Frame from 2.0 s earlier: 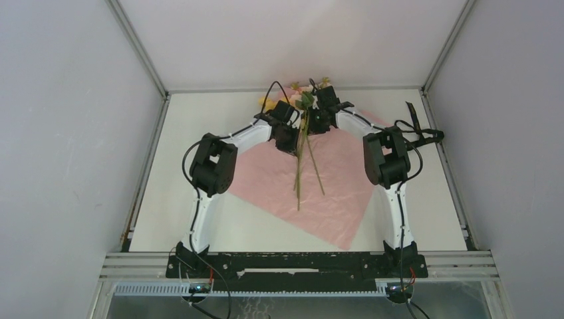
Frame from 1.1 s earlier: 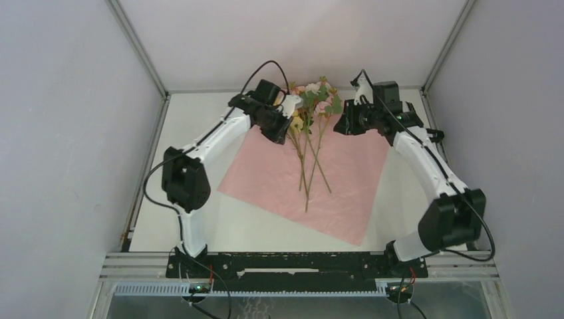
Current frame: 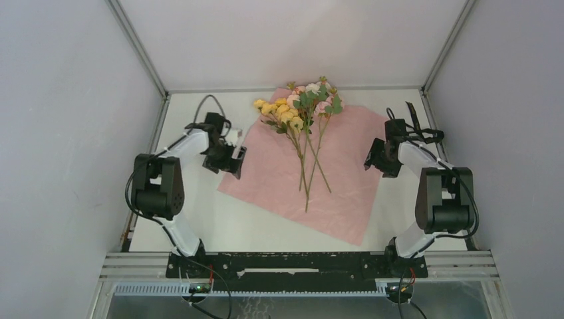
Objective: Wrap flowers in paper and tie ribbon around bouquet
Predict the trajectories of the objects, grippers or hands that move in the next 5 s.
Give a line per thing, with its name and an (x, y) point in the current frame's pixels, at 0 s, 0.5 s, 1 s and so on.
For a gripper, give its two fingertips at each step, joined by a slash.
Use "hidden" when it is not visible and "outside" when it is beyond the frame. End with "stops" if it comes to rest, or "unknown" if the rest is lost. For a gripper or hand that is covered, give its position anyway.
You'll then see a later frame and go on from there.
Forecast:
pink and purple wrapping paper: (310, 165) (309, 164) (300, 161) (292, 166) (289, 168) (288, 168) (287, 167) (286, 166) stops
bunch of yellow and pink flowers: (300, 118) (300, 118) (294, 119) (288, 120) stops
robot's left gripper: (219, 173)/(239, 178) (226, 183)/(245, 175) (242, 176)/(242, 176) (224, 171)/(224, 171) (223, 171)/(223, 171) (222, 171)/(222, 171) (221, 171)/(221, 171) (221, 171)/(221, 171) (221, 170)/(221, 170) (220, 170)/(220, 170) (202, 166)/(218, 162)
robot's right gripper: (367, 169)/(382, 176) (352, 168)/(365, 174) (334, 176)/(347, 180) (304, 156)/(316, 154) (256, 167)/(262, 165) (271, 176)/(275, 174) (274, 186)/(280, 181) (297, 236)/(290, 219) (306, 243)/(296, 228) (300, 232)/(300, 232) (295, 219)/(295, 219)

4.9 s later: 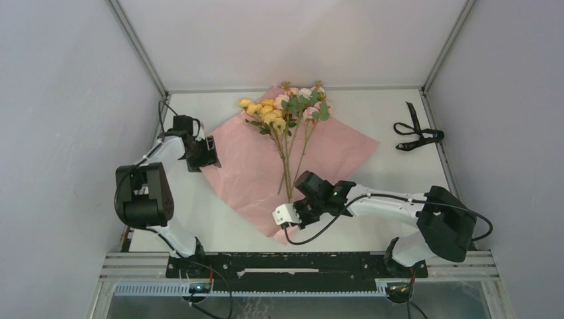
robot's left gripper: (205, 170)/(220, 166) (242, 166)/(254, 177) (265, 212)/(264, 233) (276, 203)/(271, 224) (269, 215)/(269, 215) (271, 213)/(271, 213) (269, 215)/(269, 215) (257, 199)/(256, 220) (270, 191)/(273, 212) (274, 196)/(274, 196) (273, 184)/(273, 184)
robot's right gripper: (296, 221)/(296, 221) (295, 200)/(295, 200) (304, 189)/(304, 189) (309, 192)/(310, 192) (308, 198)/(309, 197) (309, 231)/(307, 214) (302, 218)/(302, 218) (303, 204)/(303, 204) (307, 197)/(307, 197) (310, 192)/(310, 192) (302, 186)/(303, 185)

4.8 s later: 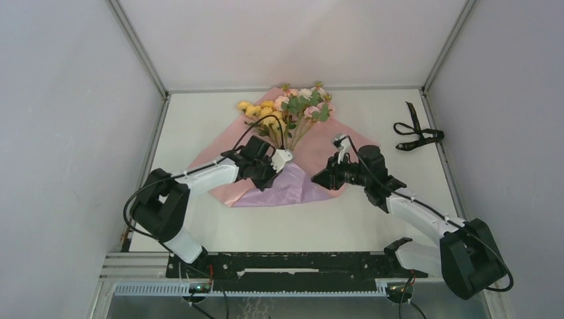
robot's left gripper: (271, 186)/(271, 186) (271, 181)/(271, 181) (267, 183)/(267, 183) (264, 178)/(267, 182) (269, 187)/(270, 189) (239, 201)/(240, 202) (199, 188)/(209, 188) (215, 203)/(226, 189) (224, 199)/(231, 185) (225, 197)/(229, 189) (222, 191)/(225, 187)
robot's right gripper: (311, 179)/(312, 178) (310, 192)/(310, 192) (326, 191)/(326, 191) (304, 195)/(304, 195) (306, 196)/(306, 196) (310, 199)/(310, 199) (311, 203)/(311, 203) (309, 200)/(309, 200) (281, 184)/(281, 184) (265, 191)/(265, 191) (269, 192)/(269, 192)

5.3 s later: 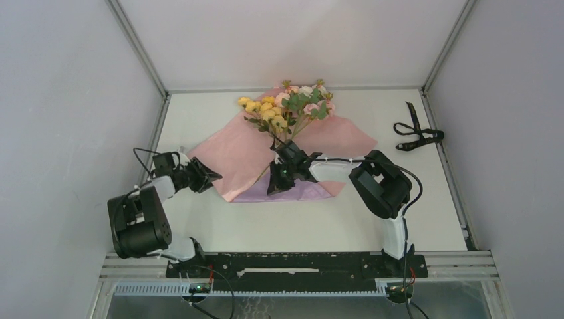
robot's left gripper: (217, 182)/(221, 177) (225, 182)/(225, 182) (232, 173)/(232, 173) (235, 177)/(235, 177) (221, 174)/(230, 172) (265, 187)/(269, 204) (278, 214)/(272, 238) (279, 209)/(278, 215) (277, 207)/(277, 207) stops
robot's right gripper: (270, 192)/(270, 192) (269, 190)/(269, 190) (262, 170)/(262, 170) (264, 161)/(264, 161) (279, 168)/(279, 168) (280, 169)/(280, 169) (279, 170)/(279, 170) (283, 174)/(283, 174) (298, 160)/(300, 158) (313, 220)/(309, 204) (307, 205)/(306, 200)

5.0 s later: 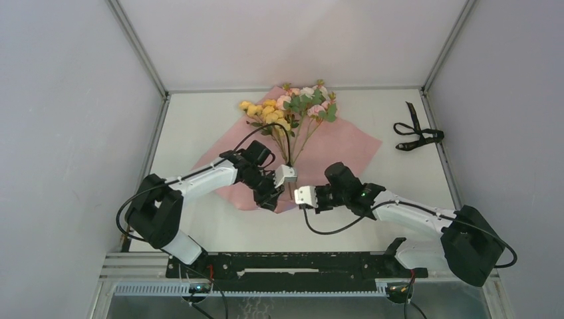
pink and purple wrapping paper: (285, 156) (285, 155) (285, 154) (285, 154) (285, 153) (284, 151) (278, 148) (274, 148) (270, 149) (266, 149) (264, 149)
robot's left gripper: (275, 205)/(276, 210) (265, 185)/(270, 203) (277, 183)/(277, 183) (277, 182)/(277, 182) (278, 181)/(278, 181) (280, 175)/(280, 175) (279, 175)/(279, 175) (279, 175)/(279, 175) (280, 174)/(280, 174) (280, 174)/(280, 174) (261, 155)/(271, 158)
robot's right gripper: (307, 201)/(307, 200) (304, 186)/(304, 186) (303, 179)/(303, 179) (320, 187)/(331, 189) (320, 190)/(337, 201) (331, 194)/(331, 194) (319, 178)/(319, 178) (303, 187)/(323, 192) (308, 174)/(308, 174) (292, 179)/(292, 179) (289, 185)/(289, 185)

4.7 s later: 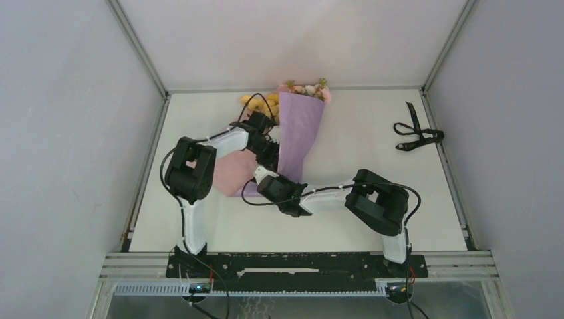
pink and purple wrapping paper: (264, 150) (264, 149) (263, 148) (256, 151) (256, 154) stops
robot's left gripper: (276, 171)/(281, 173) (260, 137)/(273, 140) (283, 147)/(289, 146) (270, 151)/(270, 151) (267, 162)/(267, 162) (264, 161)/(264, 161) (262, 161)/(262, 161) (260, 163)/(260, 163) (259, 166)/(259, 166) (259, 160)/(259, 160) (252, 156)/(252, 156)
robot's right gripper: (289, 183)/(289, 183) (290, 185)/(290, 185) (290, 185)/(290, 185) (285, 196)/(291, 179) (282, 167)/(298, 151) (288, 185)/(291, 184) (301, 140)/(316, 143) (303, 129)/(308, 131) (315, 121)/(318, 122) (278, 159)/(278, 159) (294, 185)/(294, 185)

